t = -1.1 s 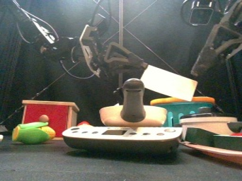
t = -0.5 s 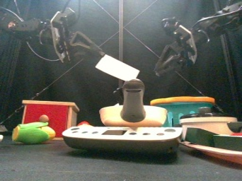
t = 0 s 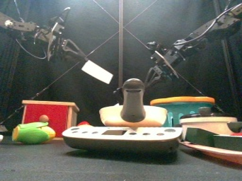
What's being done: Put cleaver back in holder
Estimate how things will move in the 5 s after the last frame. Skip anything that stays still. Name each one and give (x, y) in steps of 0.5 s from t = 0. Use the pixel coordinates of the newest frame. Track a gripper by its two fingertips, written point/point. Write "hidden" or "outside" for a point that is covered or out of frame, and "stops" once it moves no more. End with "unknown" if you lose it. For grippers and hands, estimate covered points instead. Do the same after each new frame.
toy cleaver: (94, 69) (98, 83) (101, 92) (104, 95) (108, 100) (111, 103) (114, 106) (117, 108) (120, 112) (121, 115) (121, 115)
robot's left gripper: (83, 57)/(85, 53) (89, 67)/(92, 64) (93, 77)/(96, 75) (97, 79)/(99, 76) (102, 83)/(104, 81) (107, 88)/(110, 86) (106, 88)/(113, 85) (108, 86)/(114, 83) (110, 93)/(116, 90) (110, 99)/(116, 96) (112, 97)/(115, 96)
robot's right gripper: (143, 86)/(144, 87) (136, 98)/(137, 99) (134, 102)/(134, 103) (133, 103)/(134, 104) (132, 103)/(133, 103) (132, 103)/(133, 103) (132, 103)/(133, 103) (132, 103)/(133, 103) (132, 103)/(133, 103) (132, 103)/(133, 103) (133, 104)/(134, 105)

